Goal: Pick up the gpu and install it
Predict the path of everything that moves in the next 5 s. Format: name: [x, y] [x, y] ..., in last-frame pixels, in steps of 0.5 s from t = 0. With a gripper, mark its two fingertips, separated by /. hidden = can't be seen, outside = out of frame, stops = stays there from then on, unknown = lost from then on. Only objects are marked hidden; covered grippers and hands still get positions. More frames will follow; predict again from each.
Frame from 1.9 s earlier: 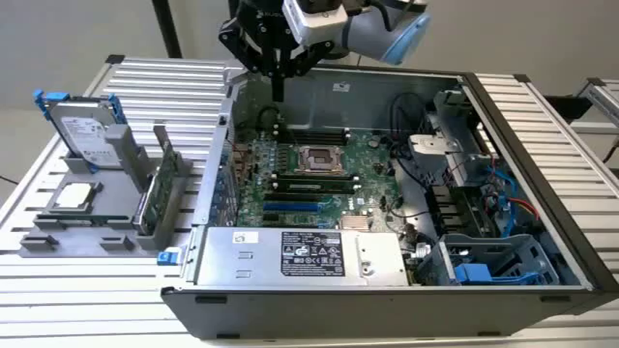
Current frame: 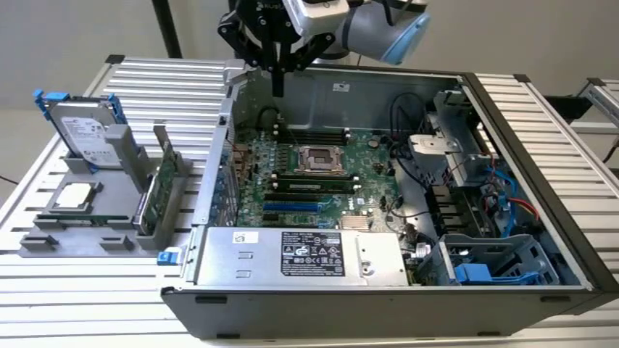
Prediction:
black robot gripper: [276, 95]/[281, 95] [276, 90]/[281, 90] [276, 86]/[281, 86] [276, 82]/[281, 82] [276, 77]/[281, 77] [276, 73]/[281, 73] [276, 69]/[281, 69] [276, 65]/[281, 65] [272, 65]/[278, 65] [268, 64]/[274, 64] [264, 64]/[270, 64]

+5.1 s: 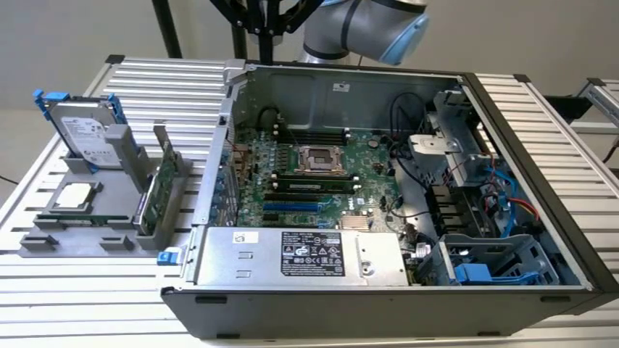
black robot gripper: [263, 64]/[269, 64] [258, 63]/[264, 63] [253, 63]/[258, 63] [248, 63]/[254, 63] [244, 63]/[250, 63] [240, 63]/[246, 63] [237, 63]/[243, 63] [234, 62]/[239, 62] [230, 62]/[236, 62] [228, 62]/[233, 62] [225, 62]/[231, 62]

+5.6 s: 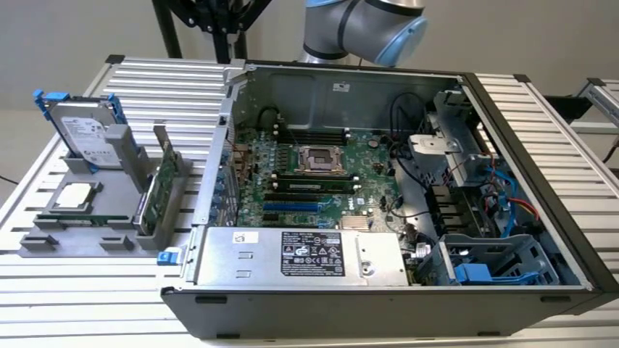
black robot gripper: [221, 62]/[227, 62] [218, 62]/[223, 62] [214, 62]/[220, 62] [210, 62]/[216, 62] [206, 62]/[212, 62] [202, 61]/[208, 61] [199, 61]/[204, 61] [195, 61]/[201, 61] [191, 61]/[197, 61] [187, 61]/[193, 61] [184, 61]/[190, 61]

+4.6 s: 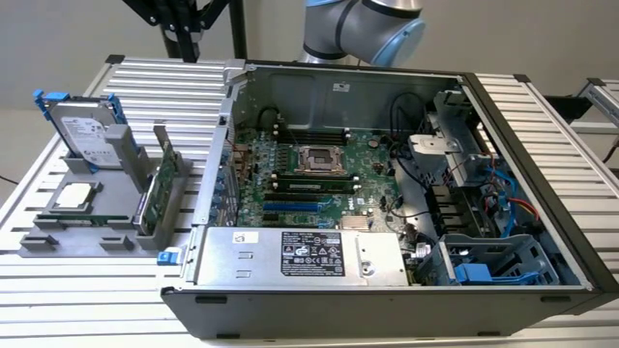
black robot gripper: [187, 61]/[192, 61] [183, 61]/[189, 61] [179, 61]/[185, 61] [175, 60]/[180, 60] [169, 60]/[175, 60] [163, 60]/[169, 60] [157, 60]/[163, 60] [151, 59]/[157, 59] [145, 59]/[151, 59] [140, 59]/[145, 59] [134, 59]/[140, 59]

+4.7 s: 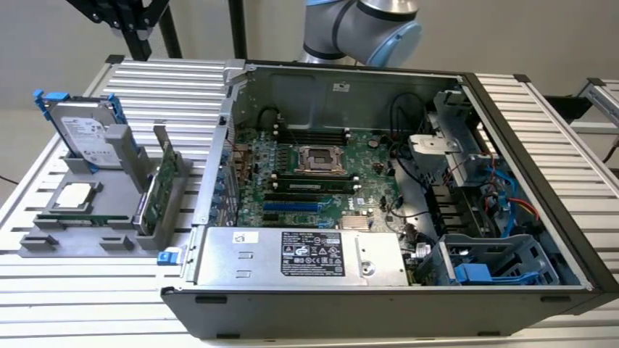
black robot gripper: [137, 59]/[143, 59] [132, 58]/[138, 58] [128, 58]/[134, 58] [124, 58]/[130, 58] [122, 58]/[128, 58] [120, 59]/[126, 59] [118, 60]/[124, 60] [115, 62]/[121, 62] [113, 63]/[118, 63] [110, 65]/[116, 65] [107, 66]/[113, 66]

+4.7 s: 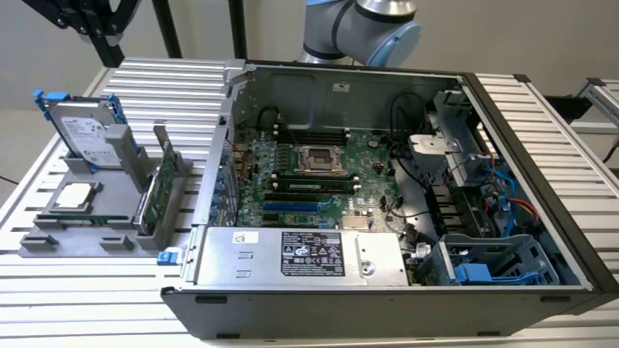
black robot gripper: [109, 66]/[115, 66] [106, 67]/[112, 67] [102, 67]/[108, 67] [98, 68]/[105, 68] [95, 70]/[102, 70] [92, 73]/[99, 73] [90, 76]/[97, 76] [88, 80]/[94, 80] [85, 83]/[92, 83] [83, 87]/[90, 87] [81, 91]/[88, 91]

